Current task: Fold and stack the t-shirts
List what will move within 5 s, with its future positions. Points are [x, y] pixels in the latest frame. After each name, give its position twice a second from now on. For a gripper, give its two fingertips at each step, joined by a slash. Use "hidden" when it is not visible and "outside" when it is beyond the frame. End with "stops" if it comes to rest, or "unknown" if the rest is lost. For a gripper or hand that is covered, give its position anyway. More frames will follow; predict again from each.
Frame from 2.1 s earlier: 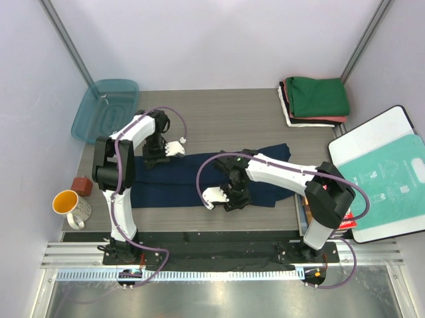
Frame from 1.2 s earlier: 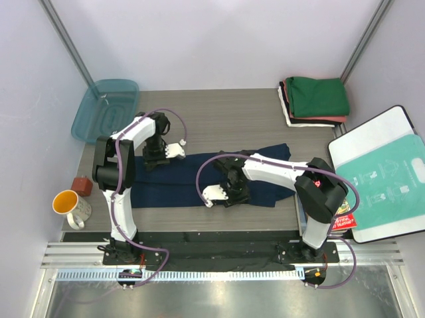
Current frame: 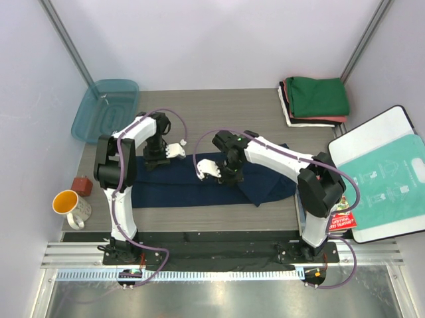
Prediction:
left gripper: [149, 170]/[152, 168] [149, 167]/[152, 166] [148, 163]/[151, 161] [147, 158]/[150, 157] [147, 158]/[150, 157] [147, 158]/[150, 157] [147, 158]/[150, 156] [147, 157]/[150, 156] [146, 157]/[150, 156] [146, 158]/[149, 157] [135, 157]/[138, 156]
right gripper: [227, 184]/[232, 184] [236, 194]/[246, 194] [241, 198]/[257, 197] [247, 211]/[264, 211] [249, 206]/[263, 205] [252, 203]/[265, 201] [258, 203]/[272, 201] [264, 204]/[278, 200] [268, 192]/[281, 188] [270, 153]/[276, 151] [271, 146]/[276, 144]

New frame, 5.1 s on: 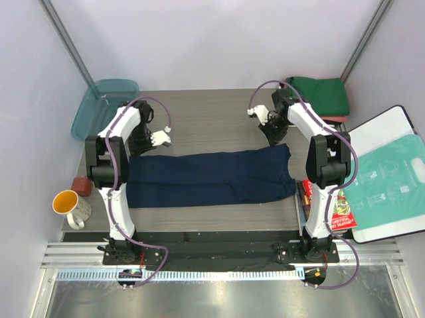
navy blue t-shirt: [213, 178] [213, 178] [211, 171] [209, 162] [209, 151] [208, 151] [213, 155] [222, 164] [231, 174] [239, 181] [240, 183]
left gripper: [133, 157]/[136, 156] [133, 162]/[136, 161] [133, 163]/[137, 162] [133, 161]/[137, 160] [130, 158]/[134, 157] [120, 153]/[123, 152] [119, 150]/[121, 150] [119, 148]/[122, 147] [121, 144]/[123, 143] [122, 139]/[125, 139] [123, 137]/[126, 136]
right gripper: [272, 146]/[276, 144] [273, 154]/[278, 152] [269, 141]/[272, 140] [261, 126]/[265, 125] [237, 119]/[241, 118] [198, 142]/[203, 141] [198, 164]/[202, 164] [213, 177]/[218, 176] [230, 162]/[234, 161] [246, 140]/[249, 139] [245, 131]/[249, 130]

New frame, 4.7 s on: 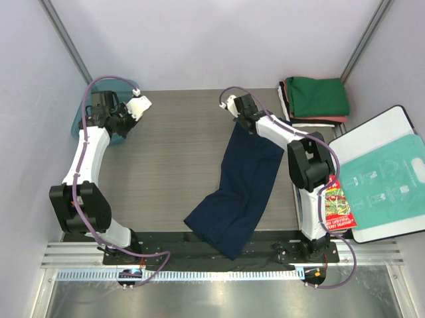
navy blue t-shirt: [241, 184] [240, 182] [239, 181] [236, 175] [232, 170] [231, 167] [231, 165] [230, 159] stops
left gripper: [123, 138]/[126, 137] [123, 136]/[126, 136] [123, 135]/[126, 134] [126, 135]/[129, 134] [129, 135]/[132, 134] [130, 136]/[133, 135] [130, 137]/[132, 136] [131, 138]/[134, 137] [139, 139]/[152, 127] [170, 167]/[182, 137] [177, 218]/[197, 187]
right gripper: [250, 133]/[254, 132] [243, 131]/[246, 129] [236, 128]/[239, 127] [231, 128]/[234, 127] [226, 128]/[229, 127] [227, 128]/[231, 127] [231, 127]/[235, 126] [231, 131]/[234, 129] [233, 107]/[243, 107] [249, 150]/[255, 129] [270, 217]/[260, 184]

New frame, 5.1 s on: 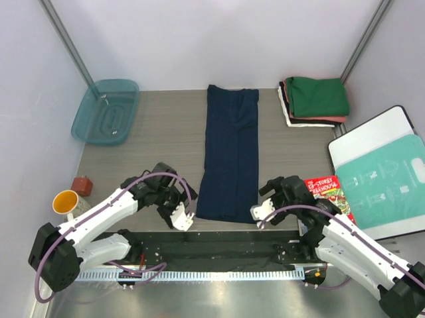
navy blue t-shirt: [230, 156] [230, 156] [230, 156] [230, 156] [230, 156] [231, 156] [231, 156] [231, 157] [228, 167] stops
left gripper: [174, 226]/[197, 196] [185, 221]/[199, 201] [195, 217]/[208, 198] [198, 216]/[210, 201] [201, 216]/[213, 203] [201, 214]/[210, 205] [201, 212]/[206, 205] [197, 210]/[200, 207] [191, 219]/[193, 216] [192, 219]/[195, 215] [198, 205]/[200, 202]
right gripper: [272, 223]/[260, 191] [264, 222]/[256, 202] [256, 216]/[249, 201] [254, 217]/[247, 204] [252, 218]/[245, 207] [250, 217]/[245, 209] [250, 216]/[246, 210] [249, 215]/[247, 211] [255, 221]/[253, 218] [257, 223]/[255, 220] [254, 212]/[252, 209]

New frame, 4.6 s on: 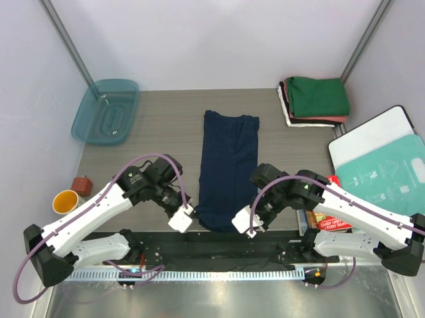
navy blue t-shirt: [228, 172] [228, 169] [228, 165] [229, 163] [229, 161] [229, 160] [229, 160] [229, 160] [230, 160] stops
left gripper: [195, 216]/[198, 213] [199, 202]/[201, 199] [202, 188]/[204, 185] [205, 174]/[207, 172] [202, 166]/[209, 155] [193, 171]/[207, 144] [188, 179]/[201, 147] [187, 183]/[200, 149] [188, 184]/[200, 149] stops
right gripper: [256, 223]/[254, 219] [253, 209]/[251, 205] [250, 195]/[248, 192] [249, 182]/[247, 179] [246, 171]/[244, 161] [243, 170]/[245, 151] [246, 173]/[254, 165] [252, 167]/[262, 162] [255, 161]/[266, 157] [257, 155]/[268, 154] [259, 152]/[269, 151]

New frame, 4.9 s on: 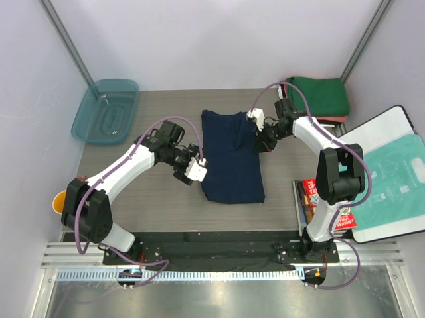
left gripper: [190, 185]/[200, 148] [192, 189]/[202, 154] [194, 193]/[203, 159] [197, 196]/[205, 167] [203, 193]/[207, 181] [207, 193]/[210, 189] [212, 188]/[214, 185] [217, 191]/[219, 187] [217, 192]/[219, 189] [212, 191]/[214, 188] [216, 190]/[218, 187]
right gripper: [259, 152]/[269, 151] [260, 152]/[270, 152] [262, 152]/[270, 152] [261, 154]/[269, 154] [251, 161]/[261, 161] [245, 165]/[256, 163] [244, 164]/[255, 163] stops

